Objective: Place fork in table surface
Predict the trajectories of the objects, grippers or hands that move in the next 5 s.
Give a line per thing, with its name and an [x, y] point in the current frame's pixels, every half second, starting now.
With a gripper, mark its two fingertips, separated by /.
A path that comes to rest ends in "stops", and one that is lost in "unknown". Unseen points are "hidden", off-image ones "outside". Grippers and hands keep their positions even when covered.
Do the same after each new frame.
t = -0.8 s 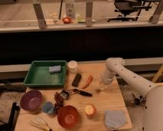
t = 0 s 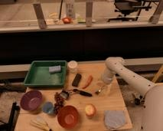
robot's right gripper: [107, 92]/[96, 81] [108, 91]/[97, 80] [109, 90]/[97, 79] stops

